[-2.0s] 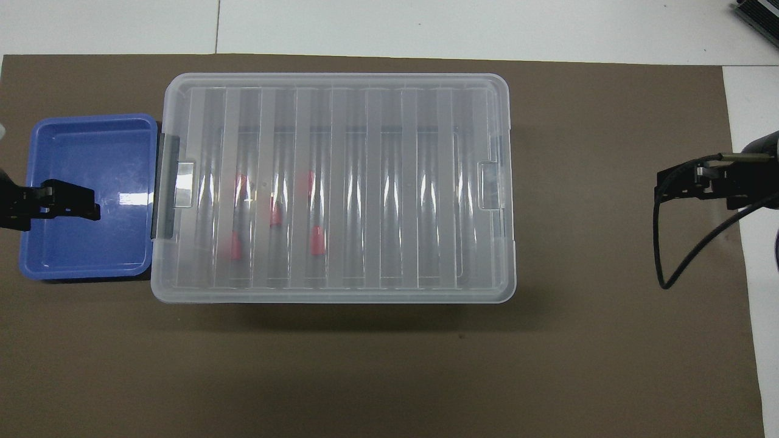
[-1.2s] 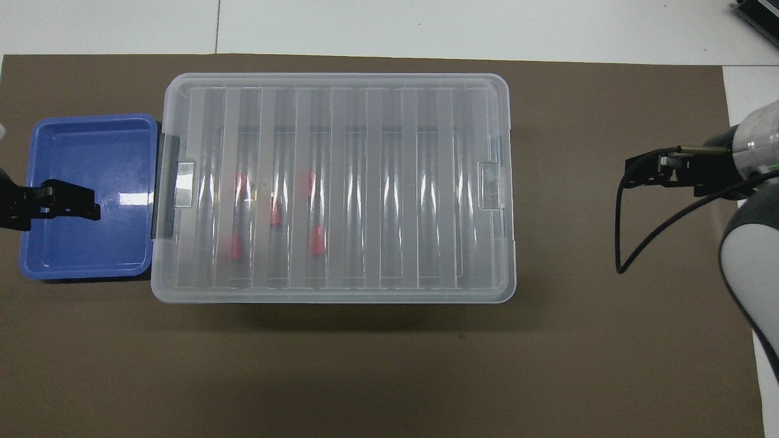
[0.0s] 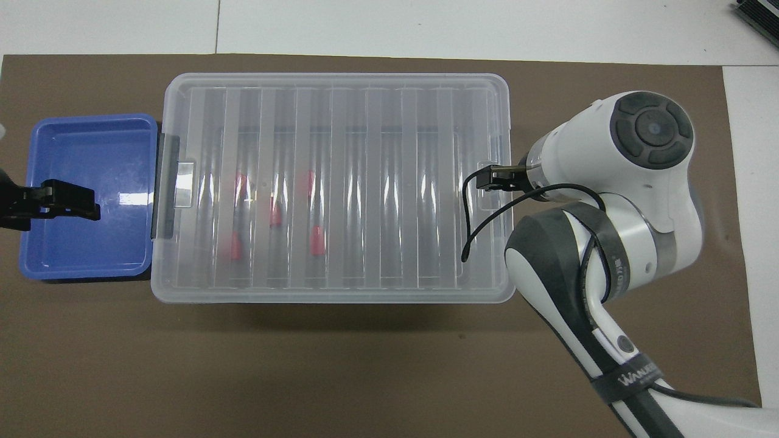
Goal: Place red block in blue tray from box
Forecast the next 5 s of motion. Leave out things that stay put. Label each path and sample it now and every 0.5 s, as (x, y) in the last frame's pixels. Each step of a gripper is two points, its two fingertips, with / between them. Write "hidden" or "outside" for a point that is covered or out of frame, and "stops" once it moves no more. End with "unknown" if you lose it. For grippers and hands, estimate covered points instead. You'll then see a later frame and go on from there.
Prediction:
clear ribbed box lid: (336, 186) (336, 186) (362, 186) (416, 186) (457, 186) (466, 186) stops
robot's left gripper: (93, 211)/(26, 222) (93, 211)/(26, 222) (93, 211)/(26, 222) (93, 211)/(26, 222) (97, 211)/(31, 221) (153, 186)/(91, 211) (248, 183)/(195, 201) (267, 196)/(220, 208) (283, 196)/(241, 205) (287, 197)/(246, 209) (288, 203)/(252, 214)
robot's right gripper: (543, 183)/(491, 181) (551, 190)/(500, 188) (589, 188)/(537, 191) (645, 181)/(595, 194) (667, 180)/(619, 195) (677, 180)/(628, 197) (686, 177)/(636, 193) (696, 181)/(638, 181) (702, 178)/(635, 171) (705, 190)/(636, 181) (714, 195)/(645, 186)

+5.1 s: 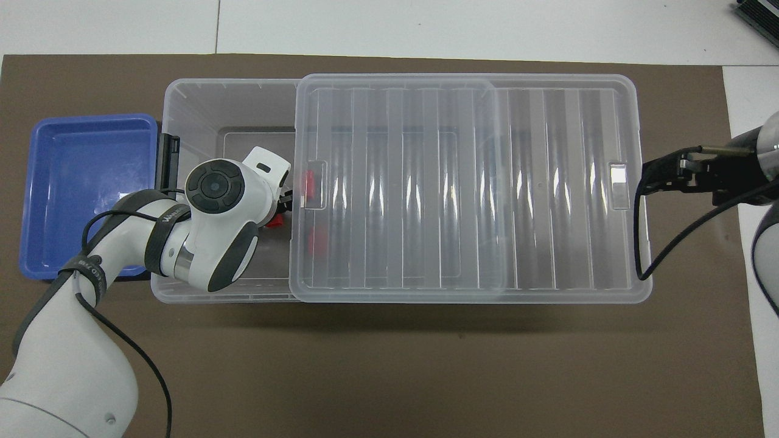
clear ribbed box lid: (469, 186) (469, 186) (469, 186) (469, 186) (469, 186) (469, 186) (469, 186) (454, 186) (419, 186) (374, 186) (356, 186)
red block: (273, 213) (266, 213) (228, 204) (155, 194) (73, 192) (77, 200) (94, 208) (105, 212) stops
robot's left gripper: (288, 204)/(252, 215) (274, 211)/(259, 215) (235, 194)/(217, 200) (129, 186)/(107, 187) (51, 183)/(31, 182) (90, 200)/(72, 198) (108, 208)/(92, 207) (115, 211)/(99, 210) (127, 212)/(88, 209) (120, 203)/(80, 199) (89, 186)/(37, 181)
robot's right gripper: (717, 195)/(647, 185) (720, 195)/(650, 185) (720, 195)/(650, 185) (720, 188)/(654, 177) (707, 178)/(668, 169) (691, 171)/(678, 168) (669, 174)/(656, 172) (638, 172)/(625, 172) (595, 174)/(582, 175) (563, 179)/(548, 181) (550, 181)/(535, 183)

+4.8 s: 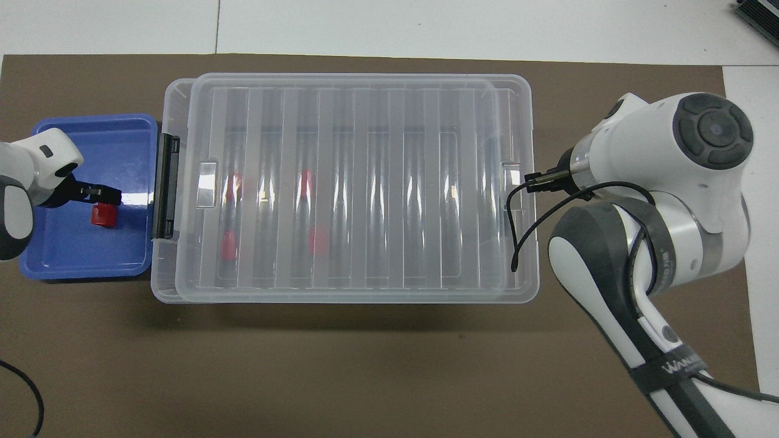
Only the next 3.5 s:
clear ribbed box lid: (359, 186) (348, 186) (346, 186) (343, 186) stops
robot's left gripper: (101, 192)/(56, 188) (76, 180)/(17, 174) (79, 183)/(17, 174) (61, 203)/outside (80, 210)/(15, 198) stops
robot's right gripper: (550, 181)/(535, 183) (545, 182)/(529, 185) (542, 182)/(524, 186) (541, 183)/(524, 186) (538, 183)/(519, 187) (595, 174)/(552, 174) (684, 185)/(623, 178) (729, 185)/(660, 177)

